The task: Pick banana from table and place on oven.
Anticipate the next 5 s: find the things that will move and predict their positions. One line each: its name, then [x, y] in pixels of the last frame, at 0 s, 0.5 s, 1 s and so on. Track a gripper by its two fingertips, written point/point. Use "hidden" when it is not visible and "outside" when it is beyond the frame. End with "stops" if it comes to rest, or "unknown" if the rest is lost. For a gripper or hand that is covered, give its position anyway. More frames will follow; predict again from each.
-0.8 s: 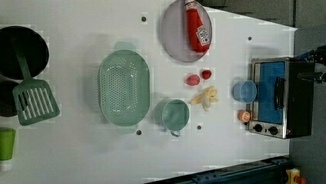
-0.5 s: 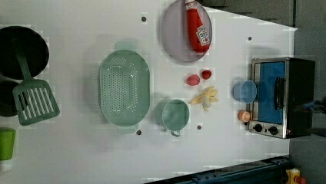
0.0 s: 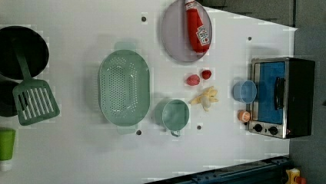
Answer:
peeled toy banana: [205, 98] [205, 98] [205, 98] [205, 98] [205, 98] [204, 98] [231, 96] [290, 91] [310, 94] [304, 101] [303, 104]
black robot gripper: outside [255, 87]/[268, 108] [229, 88]/[242, 106] [210, 90]/[222, 105] [201, 94]/[211, 104] [200, 97]/[207, 101] [230, 95]/[237, 100] [292, 89]/[300, 95] [313, 90]/[321, 96] [305, 98]/[313, 102] outside

